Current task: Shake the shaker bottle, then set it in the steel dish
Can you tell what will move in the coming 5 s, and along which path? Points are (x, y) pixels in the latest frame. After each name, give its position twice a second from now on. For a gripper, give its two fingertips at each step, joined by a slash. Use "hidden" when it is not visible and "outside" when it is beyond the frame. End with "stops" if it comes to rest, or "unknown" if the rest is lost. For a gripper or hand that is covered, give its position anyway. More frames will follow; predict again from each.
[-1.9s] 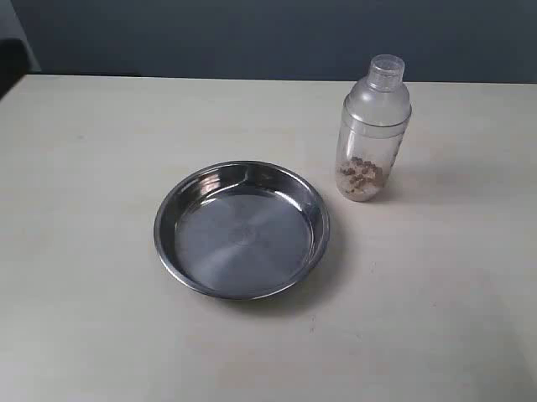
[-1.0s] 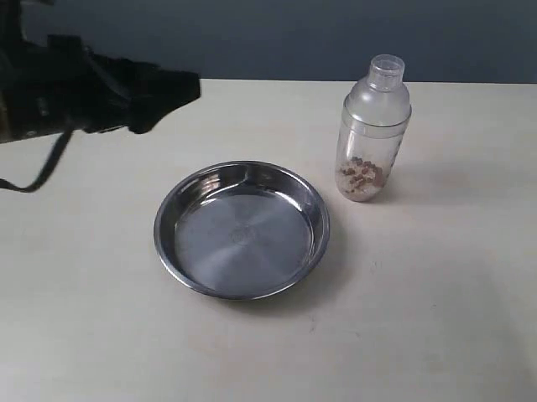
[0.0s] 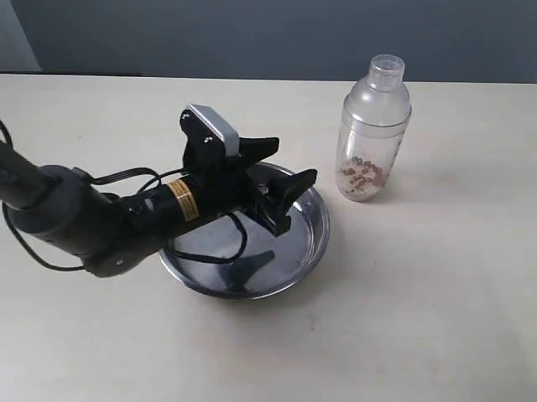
clear plastic shaker bottle: (373, 130) (373, 130) (373, 130) (373, 130) (374, 130) (372, 126) (365, 117) (357, 108) (295, 113) (228, 145) (210, 142)
robot's left gripper: (282, 142)/(318, 173) (319, 134)/(352, 169) (322, 137)/(365, 173) (344, 137)/(383, 175) (368, 133)/(402, 172) (386, 142)/(412, 177) (400, 152)/(426, 188) (403, 127)/(426, 166) (306, 104)/(336, 147) (227, 65)/(279, 94) (211, 106)/(264, 124)

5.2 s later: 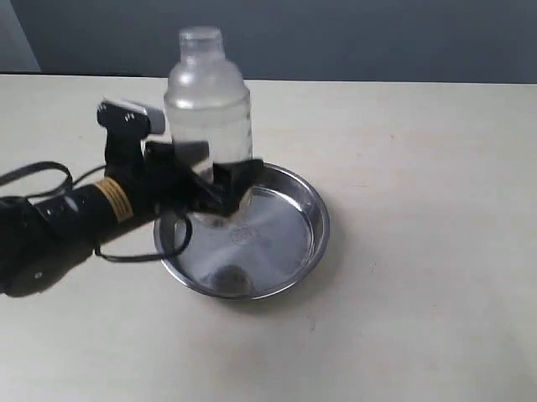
clear plastic shaker bottle: (210, 128) (215, 125) (220, 122) (223, 115) (220, 96) (224, 99) (238, 94) (211, 99) (239, 108) (235, 66) (228, 66)
robot's left gripper: (212, 140)/(262, 158) (224, 94)/(279, 116) (227, 144)/(277, 170) (227, 75)/(284, 98) (236, 104)/(295, 130) (214, 146)/(270, 168) (225, 111)/(282, 131) (214, 139)/(271, 158) (246, 144)/(305, 177) (226, 135)/(285, 158) (213, 176)/(267, 200)

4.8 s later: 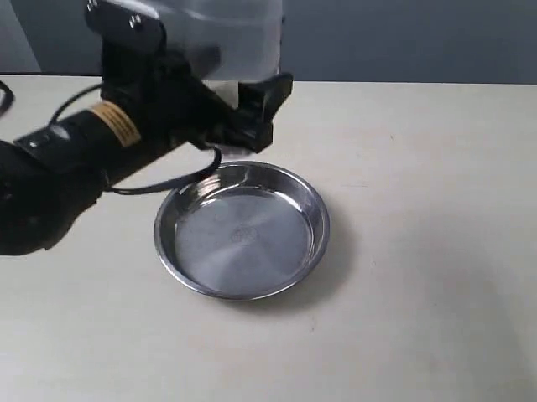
clear plastic shaker bottle: (232, 40) (223, 106) (225, 124) (231, 131) (240, 154) (244, 91) (237, 78) (227, 84) (229, 124) (249, 105) (249, 168)
robot's left gripper: (228, 60)/(295, 89) (218, 156)/(273, 181) (215, 83)/(279, 112) (229, 101)/(290, 132) (230, 174)/(283, 196) (240, 147)/(294, 171) (239, 100)/(299, 135) (231, 95)/(292, 129) (233, 118)/(292, 149) (246, 133)/(302, 162) (243, 178)/(294, 207)

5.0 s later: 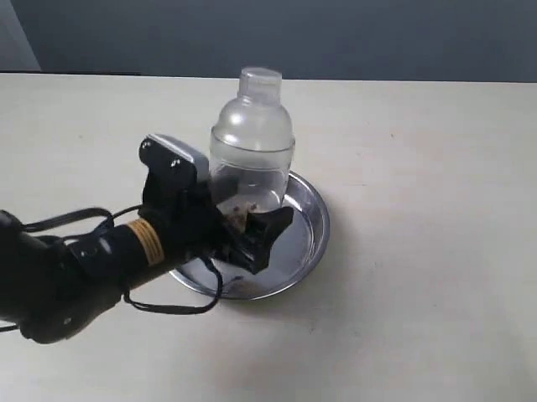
clear plastic shaker bottle: (249, 168) (238, 124) (228, 96) (242, 122) (249, 133) (240, 95) (234, 58) (242, 148) (247, 167) (249, 124) (247, 38)
robot's left gripper: (243, 178)/(294, 207) (232, 152)/(286, 185) (228, 103)/(288, 139) (241, 178)/(291, 213) (240, 138)/(294, 179) (237, 126)/(292, 169) (230, 173)/(282, 207) (229, 145)/(284, 182) (242, 104)/(300, 147) (243, 74)/(305, 117) (245, 43)/(311, 87)

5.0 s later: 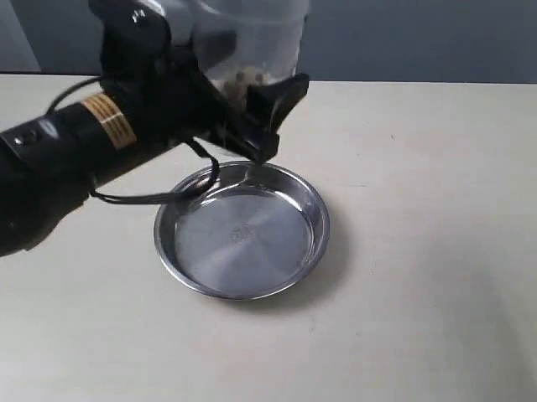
clear plastic shaker bottle: (247, 38) (259, 60) (263, 118) (250, 168) (252, 166) (252, 176) (249, 183) (247, 183) (250, 184) stops
robot's left gripper: (245, 43)/(311, 87) (240, 157)/(292, 194) (250, 132)/(303, 170) (234, 169)/(284, 195) (237, 169)/(287, 193) (235, 175)/(285, 198) (231, 168)/(292, 200) (223, 166)/(285, 209) outside/(105, 84) outside outside/(15, 157)

